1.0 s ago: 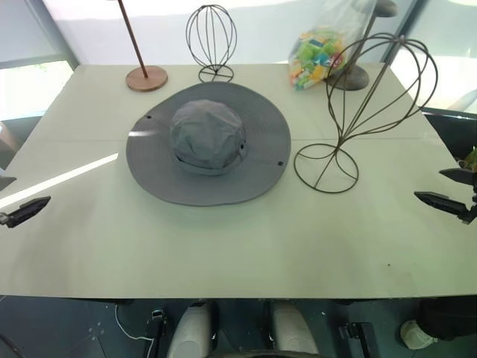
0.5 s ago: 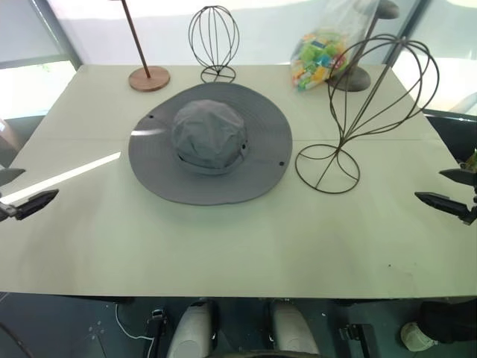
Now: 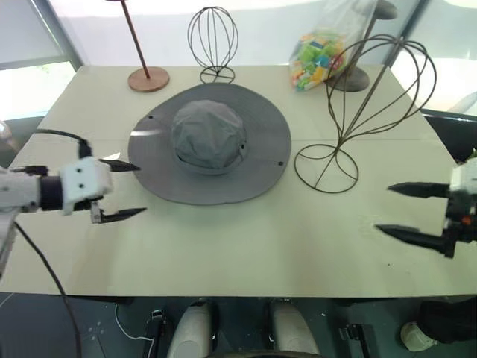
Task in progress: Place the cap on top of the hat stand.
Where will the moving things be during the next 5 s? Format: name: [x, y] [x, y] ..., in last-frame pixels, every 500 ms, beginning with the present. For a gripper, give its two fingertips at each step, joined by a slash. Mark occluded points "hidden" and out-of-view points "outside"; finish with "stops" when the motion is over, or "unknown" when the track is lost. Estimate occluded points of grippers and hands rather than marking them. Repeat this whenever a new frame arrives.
gray wide-brimmed hat: [211, 143] [211, 143] [214, 137] [219, 129] [293, 63] [365, 15] [421, 24] [407, 89] [393, 119] [391, 125] [387, 125]
left gripper: [141, 169]/[147, 208] [192, 177]/[189, 211] [196, 166]/[194, 188] [192, 154]/[193, 162] [233, 69]/[235, 73] outside outside [342, 79]/[341, 83] [330, 103]/[329, 107] [324, 121]/[322, 125] [292, 99]/[291, 122]
right gripper: [386, 188]/[373, 225] [369, 196]/[354, 238] [369, 191]/[352, 232] [373, 182]/[353, 222] [419, 149]/[392, 188] outside outside outside outside outside outside

